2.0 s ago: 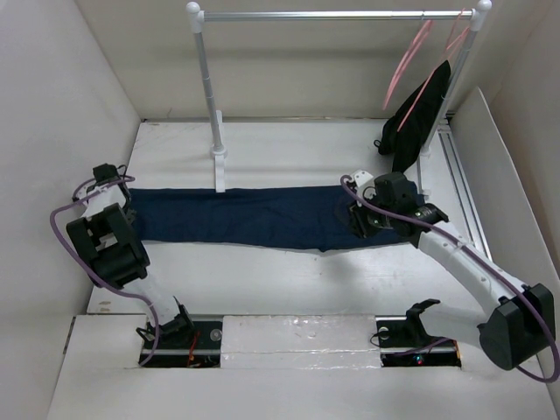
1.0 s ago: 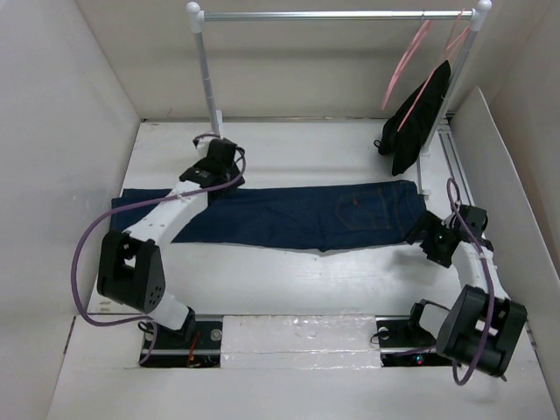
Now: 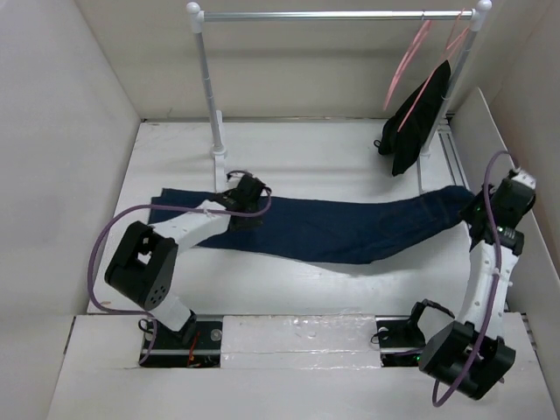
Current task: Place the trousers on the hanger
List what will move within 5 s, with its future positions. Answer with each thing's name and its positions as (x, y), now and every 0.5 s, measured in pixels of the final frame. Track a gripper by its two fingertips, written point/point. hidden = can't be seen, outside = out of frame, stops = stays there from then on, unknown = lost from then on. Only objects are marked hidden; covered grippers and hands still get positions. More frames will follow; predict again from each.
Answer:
dark blue denim trousers: (317, 227) (312, 229) (292, 230) (273, 231) (272, 230) (271, 229) (271, 234) (278, 233) stops
robot's left gripper: (244, 224)/(254, 222) (288, 238)/(299, 238) (216, 155)/(227, 150) (177, 169)/(188, 163) (179, 177)/(190, 169) (199, 232)/(209, 225) (196, 244)/(205, 235) (195, 194)/(196, 192) (267, 184)/(269, 184) (271, 210)/(272, 210) (270, 210)/(272, 210)
robot's right gripper: (467, 208)/(467, 208) (466, 165)/(467, 165) (341, 162)/(342, 162) (222, 188)/(229, 183) (244, 228)/(254, 217) (334, 254)/(357, 244) (346, 256)/(346, 256) (351, 221)/(374, 213) (402, 56)/(427, 51) (383, 70)/(400, 75) (376, 82)/(382, 84)

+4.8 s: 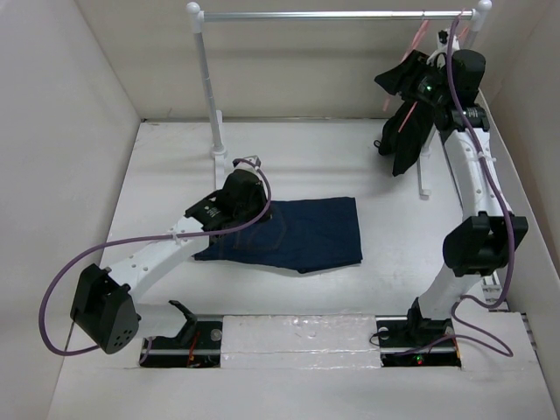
pink plastic hanger: (408, 63) (393, 63) (382, 64) (381, 74) (377, 101) (361, 139) (357, 152) (363, 201) (362, 227) (358, 235) (359, 237)
robot's left gripper: (270, 211)/(272, 210) (269, 211)/(272, 210) (275, 182)/(285, 181) (289, 164)/(300, 163) (320, 132)/(337, 130) (344, 148)/(360, 145) (358, 151)/(359, 151) (355, 198)/(357, 198) (357, 227)/(358, 227) stops
robot's right gripper: (376, 78)/(388, 81) (376, 80)/(381, 82) (385, 83)/(386, 83) (395, 80)/(396, 80) (389, 131)/(390, 131) (371, 171)/(371, 171) (361, 181)/(361, 181) (371, 218)/(388, 208) (371, 232)/(372, 232) (372, 240)/(394, 237) (373, 240)/(387, 239)

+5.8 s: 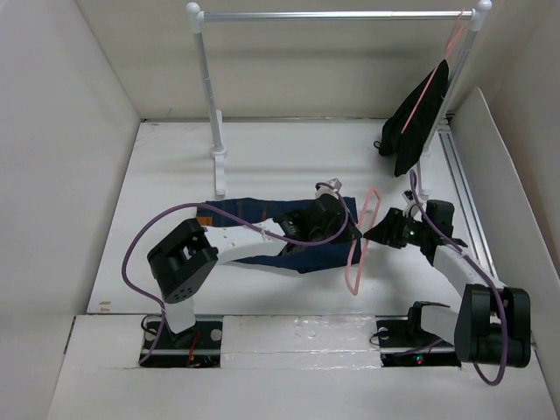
pink plastic hanger: (361, 241) (371, 238) (377, 232) (379, 231) (379, 227) (378, 225) (373, 234) (361, 236) stops
robot's left gripper: (360, 235)/(361, 235) (366, 244)/(368, 244) (366, 253)/(377, 252) (349, 230)/(372, 229) (347, 241)/(365, 241) (371, 240)/(378, 240) (365, 248)/(366, 248) (358, 245)/(359, 245) (364, 244)/(365, 243) (360, 247)/(362, 247) (354, 247)/(355, 246)
robot's right gripper: (363, 234)/(370, 236) (372, 225)/(374, 226) (375, 211)/(376, 212) (373, 214)/(374, 214) (372, 210)/(373, 211) (370, 206)/(371, 206) (368, 211)/(381, 216) (385, 212)/(385, 212) (363, 222)/(369, 221) (355, 233)/(361, 232) (353, 230)/(353, 230)

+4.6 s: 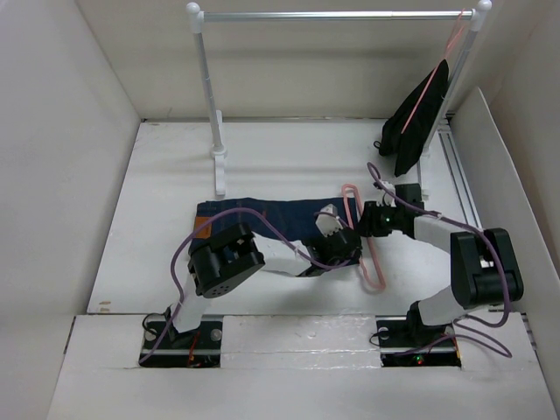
dark blue denim trousers: (278, 233) (289, 233) (301, 232) (310, 231) (311, 228) (319, 222) (326, 221) (318, 222) (311, 208) (311, 169) (334, 129)
pink plastic hanger: (362, 237) (355, 238) (330, 236) (309, 233) (314, 223) (323, 199) (324, 197) (323, 193) (320, 171) (322, 125) (346, 76)
robot's left gripper: (359, 248)/(360, 247) (350, 246)/(351, 245) (308, 245)/(310, 245) (300, 240)/(301, 240) (310, 226)/(312, 226) (320, 186)/(322, 186) (316, 197)/(318, 197) (317, 193)/(319, 193) (291, 165)/(321, 159) (238, 157)/(264, 146) (218, 196)/(241, 185)
robot's right gripper: (352, 232)/(359, 231) (362, 227)/(362, 227) (387, 222)/(387, 222) (389, 229)/(389, 229) (381, 219)/(400, 221) (354, 212)/(368, 199) (301, 239)/(309, 227) (294, 238)/(296, 236) (300, 223)/(302, 221) (313, 135)/(315, 134) (345, 85)/(346, 85)

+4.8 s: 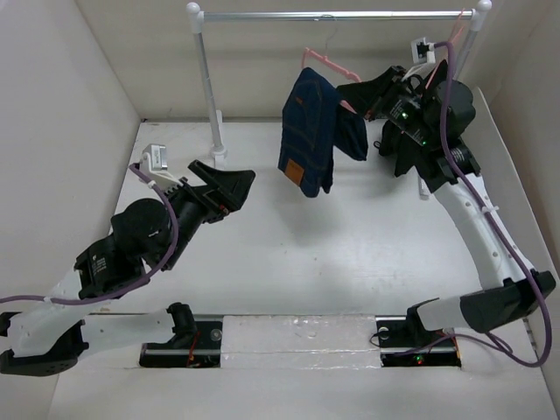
dark blue denim trousers: (318, 129) (357, 128) (374, 138) (364, 133) (364, 135) (378, 137) (366, 137) (380, 116) (374, 118) (374, 118) (368, 90)
pink plastic hanger: (331, 77) (369, 75) (385, 74) (379, 76) (378, 76) (389, 72) (386, 77) (408, 49) (397, 58) (389, 62) (379, 60)
robot's left gripper: (227, 183)/(252, 172) (212, 197)/(234, 186) (224, 194)/(251, 188) (223, 196)/(251, 191) (223, 184)/(253, 183) (219, 187)/(248, 185) (222, 189)/(251, 188) (227, 189)/(257, 188) (223, 188)/(255, 187) (226, 190)/(257, 189) (238, 194)/(268, 194)
robot's right gripper: (339, 85)/(340, 84) (365, 82)/(367, 82) (401, 66)/(402, 66) (390, 71)/(391, 72) (395, 58)/(395, 58) (396, 57)/(396, 57) (392, 62)/(393, 62) (415, 30)/(416, 30) (397, 39)/(398, 39) (385, 65)/(385, 65) (364, 85)/(400, 87)

